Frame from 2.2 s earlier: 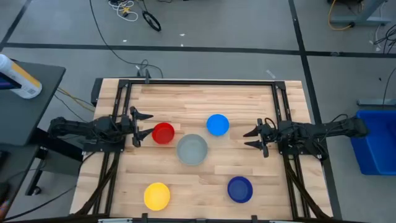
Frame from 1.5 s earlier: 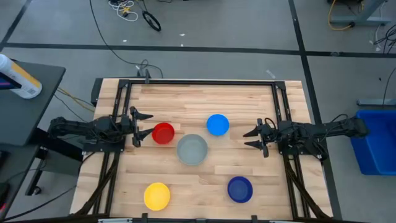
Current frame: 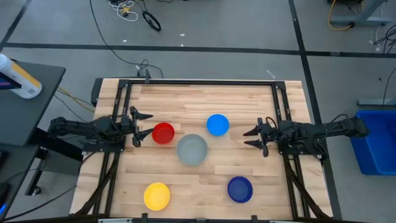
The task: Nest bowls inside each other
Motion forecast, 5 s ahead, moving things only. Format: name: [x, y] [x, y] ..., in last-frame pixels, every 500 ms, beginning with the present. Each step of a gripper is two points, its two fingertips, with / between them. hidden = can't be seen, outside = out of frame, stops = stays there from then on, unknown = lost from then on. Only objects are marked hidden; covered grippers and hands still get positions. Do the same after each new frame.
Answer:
robot's right gripper: [244, 142]/[243, 135] [243, 133]/[243, 127] [237, 126]/[238, 120] [215, 128]/[216, 120] [221, 118]/[223, 110] [221, 118]/[224, 110] [220, 119]/[224, 111] [222, 118]/[225, 111] [221, 121]/[224, 114] stops

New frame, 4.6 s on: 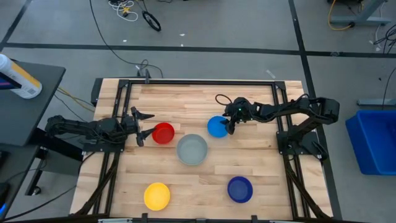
light blue bowl: [218, 126] [220, 130] [219, 133] [215, 130] [209, 125] [204, 131] [199, 137] [196, 140] [195, 145] [194, 148] [193, 149]
robot's right gripper: [220, 122]/[223, 116] [221, 123]/[223, 118] [221, 125]/[221, 124] [217, 120]/[217, 120] [211, 115]/[211, 115] [203, 118]/[203, 118] [200, 124]/[200, 124] [196, 127]/[196, 127] [195, 132]/[195, 132] [195, 137]/[195, 137] [194, 139]/[195, 137]

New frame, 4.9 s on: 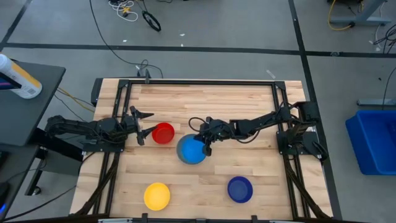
robot's right gripper: [194, 138]/[194, 138] [194, 140]/[195, 135] [195, 143]/[196, 136] [210, 154]/[212, 146] [225, 171]/[227, 162] [234, 180]/[236, 170] [238, 184]/[240, 174] [240, 179]/[243, 170] [241, 178]/[244, 169] [240, 182]/[243, 172] [240, 181]/[242, 174]

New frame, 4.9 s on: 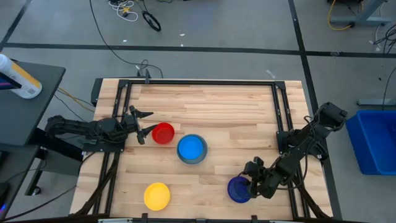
dark blue bowl: [240, 190] [240, 191] [240, 191] [239, 192] [236, 188] [226, 180] [216, 169] [206, 157] [199, 149] [194, 148] [195, 148]
robot's right gripper: [240, 182]/[242, 173] [240, 180]/[242, 175] [240, 180]/[242, 176] [241, 179]/[241, 179] [237, 175]/[237, 175] [228, 167]/[228, 167] [219, 158]/[219, 158] [209, 144]/[209, 144] [204, 133]/[204, 133] [196, 134]/[196, 134] [197, 135]/[197, 135]

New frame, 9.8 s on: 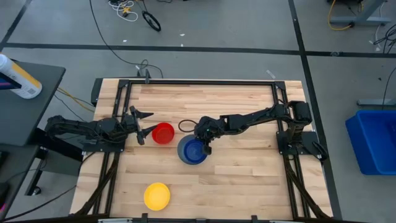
robot's right gripper: [197, 140]/[197, 140] [196, 144]/[196, 139] [190, 142]/[191, 133] [180, 141]/[180, 133] [177, 139]/[177, 131] [180, 130]/[181, 120] [196, 125]/[198, 114] [206, 137]/[206, 126] [208, 150]/[207, 141] [215, 146]/[215, 138] [230, 141]/[230, 134]

